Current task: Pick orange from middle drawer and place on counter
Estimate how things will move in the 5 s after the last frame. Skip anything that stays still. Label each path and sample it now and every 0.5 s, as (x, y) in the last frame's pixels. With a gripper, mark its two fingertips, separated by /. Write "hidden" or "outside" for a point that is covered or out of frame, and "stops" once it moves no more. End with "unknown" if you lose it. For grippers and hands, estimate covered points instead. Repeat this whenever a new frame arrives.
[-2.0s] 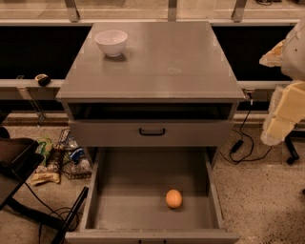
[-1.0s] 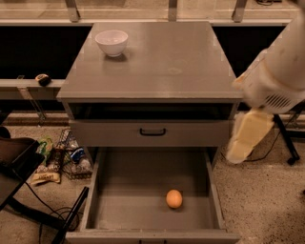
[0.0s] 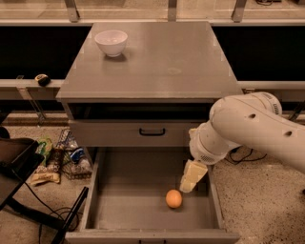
robot gripper: (184, 190)/(190, 132) (184, 192)/(190, 135) (184, 197)/(192, 143) (183, 202)/(191, 157) (177, 208)/(185, 168) (174, 212)/(183, 175) (170, 217)/(180, 182) (167, 215)/(176, 186) (166, 209)/(172, 194) stops

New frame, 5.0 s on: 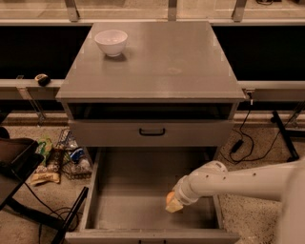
orange: (175, 200) (191, 189) (208, 177) (219, 164) (221, 147) (223, 129) (219, 104) (202, 69) (192, 60) (186, 63) (180, 69)
robot gripper: (168, 210)/(173, 193) (182, 200)/(189, 179) (197, 190)/(205, 165) (207, 177)/(216, 150) (207, 158)/(217, 133) (208, 140)/(218, 116) (203, 113)/(214, 92) (188, 77)/(197, 60) (179, 65)/(188, 52) (174, 67)/(183, 56) (169, 72)/(177, 62)

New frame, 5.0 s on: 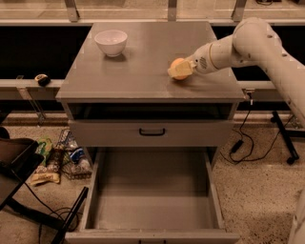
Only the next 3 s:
robot gripper: (169, 72)/(177, 62) (169, 73)/(177, 62) (170, 73)/(178, 62) (168, 76)/(182, 57) (166, 80)/(186, 51) (176, 72)/(204, 30) (186, 64)/(223, 9)

